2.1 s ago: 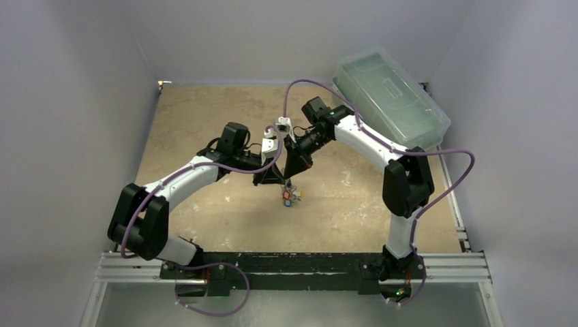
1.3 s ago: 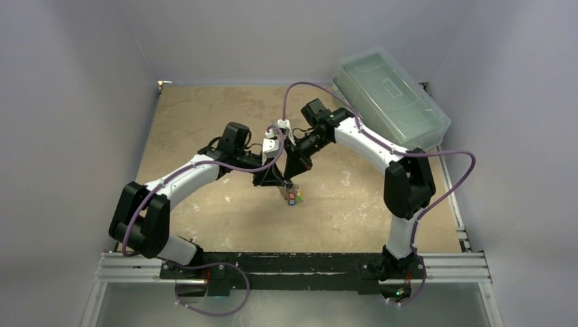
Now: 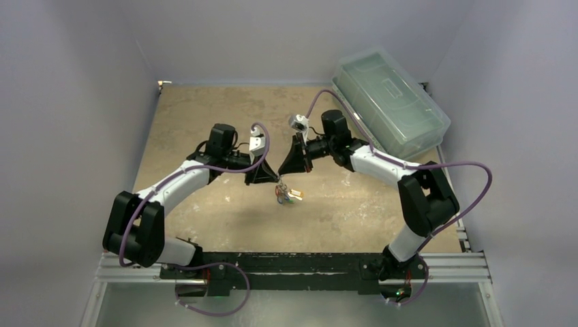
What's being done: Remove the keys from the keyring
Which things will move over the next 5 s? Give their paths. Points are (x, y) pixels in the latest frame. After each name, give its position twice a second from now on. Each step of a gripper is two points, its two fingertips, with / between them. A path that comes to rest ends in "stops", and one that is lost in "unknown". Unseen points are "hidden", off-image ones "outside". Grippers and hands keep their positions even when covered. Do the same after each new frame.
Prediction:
robot's left gripper: (278, 178)/(278, 180) (283, 184)/(283, 185) (273, 171)/(273, 177) (274, 170)/(275, 176) (277, 168)/(277, 173) (277, 165)/(278, 172) (277, 168)/(277, 178) (273, 162)/(274, 169) (280, 169)/(280, 174) (280, 173)/(280, 174) (280, 181)/(280, 182)
robot's right gripper: (279, 171)/(279, 171) (280, 173)/(280, 172) (281, 172)/(281, 172) (279, 170)/(279, 169) (277, 168)/(277, 168) (278, 169)/(278, 169) (278, 168)/(278, 168) (278, 169)/(278, 169) (278, 168)/(278, 168) (278, 168)/(278, 168) (279, 160)/(278, 155)

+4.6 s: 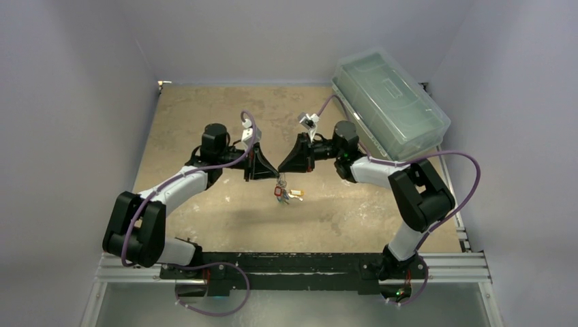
robot's right gripper: (278, 169)/(278, 168) (281, 164)/(280, 159) (285, 180)/(284, 173) (281, 182)/(280, 178) (281, 181)/(281, 181) (279, 176)/(279, 176) stops

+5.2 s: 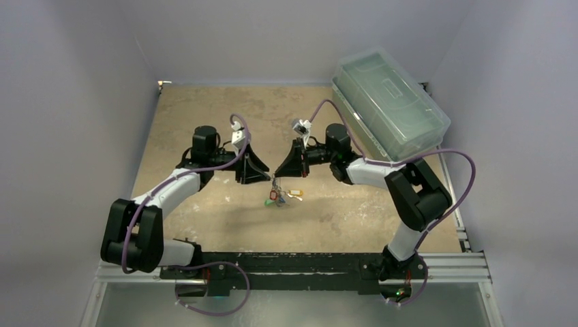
robot's left gripper: (270, 169)/(270, 177) (273, 171)/(273, 179) (276, 175)/(276, 176) (276, 177)/(276, 178) stops

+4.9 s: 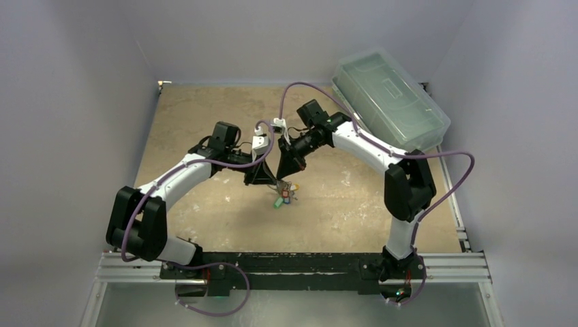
large keyring with tagged keys: (284, 191) (282, 191) (281, 191) (281, 191) (282, 190) (284, 185) (287, 176) (286, 175) (283, 180) (280, 184) (281, 184)
key with blue tag: (285, 197) (282, 194) (278, 191) (277, 188) (278, 187) (271, 181) (258, 169) (247, 165) (239, 173) (230, 181) (232, 181)
robot's left gripper: (277, 181)/(277, 182) (275, 177)/(275, 179) (275, 177)/(275, 180) (275, 180)/(275, 180) (276, 181)/(276, 182) (269, 181)/(269, 182) (254, 168)/(254, 169) (244, 151)/(244, 152) (240, 159)/(241, 160) (226, 175)/(227, 175) (233, 177)/(234, 178)
robot's right gripper: (277, 177)/(277, 177) (277, 175)/(277, 175) (278, 175)/(278, 174) (278, 174)/(278, 174) (276, 172)/(276, 171) (280, 173)/(280, 173) (288, 156)/(288, 156) (271, 179)/(271, 178) (269, 184)/(273, 173) (286, 175)/(294, 158) (291, 176)/(300, 159)

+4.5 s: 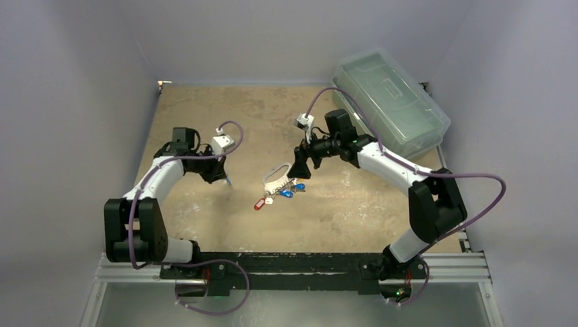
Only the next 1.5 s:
key with blue tag: (228, 182) (233, 180) (237, 178) (239, 177)
robot's left gripper: (225, 176)/(226, 176) (234, 177)/(235, 178) (226, 164)/(239, 178) (211, 144)/(233, 155)
robot's right gripper: (287, 175)/(295, 158) (291, 176)/(300, 159) (297, 176)/(306, 158) (311, 171)/(327, 153)

